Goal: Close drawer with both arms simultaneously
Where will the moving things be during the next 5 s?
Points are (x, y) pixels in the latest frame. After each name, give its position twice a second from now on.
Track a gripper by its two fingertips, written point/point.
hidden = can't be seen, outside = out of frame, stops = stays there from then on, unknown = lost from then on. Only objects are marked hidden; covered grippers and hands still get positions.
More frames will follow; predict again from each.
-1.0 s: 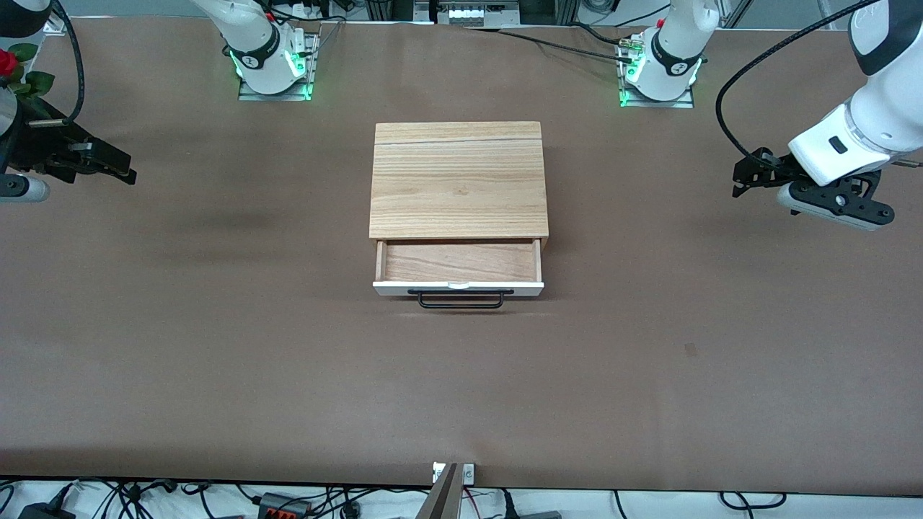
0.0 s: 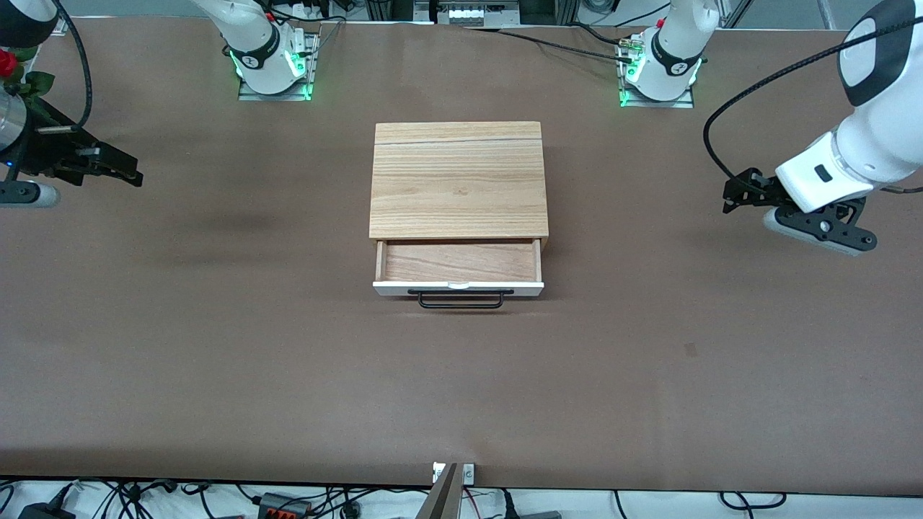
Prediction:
white-front wooden drawer with black handle: (459, 239) (459, 239) (459, 239) (459, 239) (459, 238) (459, 224) (460, 208) (460, 199) stops
robot's left gripper: (726, 209)/(779, 226) (659, 250)/(706, 269) (574, 289)/(616, 305) (542, 299)/(583, 315) (525, 291)/(565, 308) (525, 283)/(564, 299) (522, 261)/(559, 278) (518, 246)/(555, 262) (520, 242)/(557, 258) (519, 270)/(557, 285) (593, 304)/(635, 317)
robot's right gripper: (85, 181)/(139, 181) (181, 229)/(228, 224) (290, 288)/(333, 289) (349, 309)/(390, 311) (367, 301)/(407, 301) (368, 291)/(408, 291) (367, 268)/(408, 268) (371, 255)/(411, 254) (373, 253)/(413, 251) (326, 259)/(372, 259) (213, 236)/(266, 231)

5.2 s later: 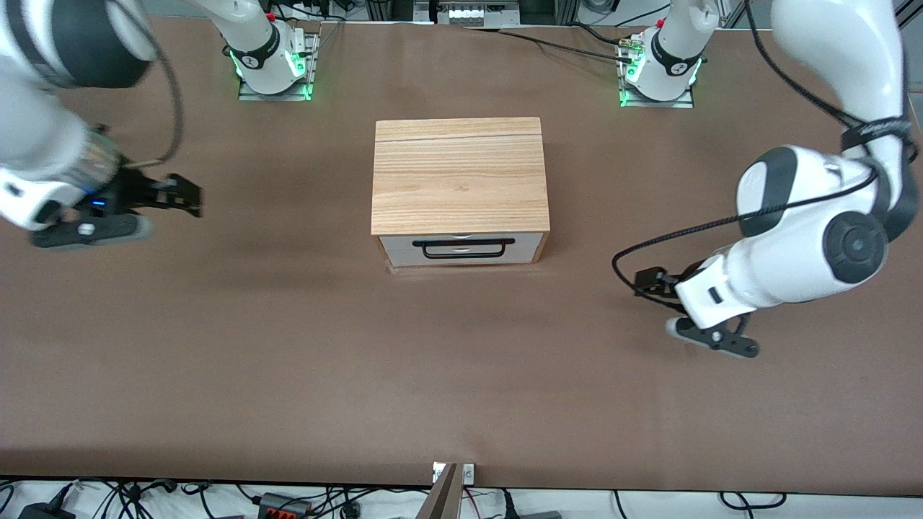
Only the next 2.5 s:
robot's left gripper: (635, 292)/(680, 307) (765, 268)/(816, 289) (796, 220)/(853, 241) (800, 169)/(864, 185) (765, 165)/(828, 174) (762, 169)/(823, 177)
robot's right gripper: (142, 221)/(198, 213) (75, 184)/(132, 178) (66, 181)/(123, 176) stops

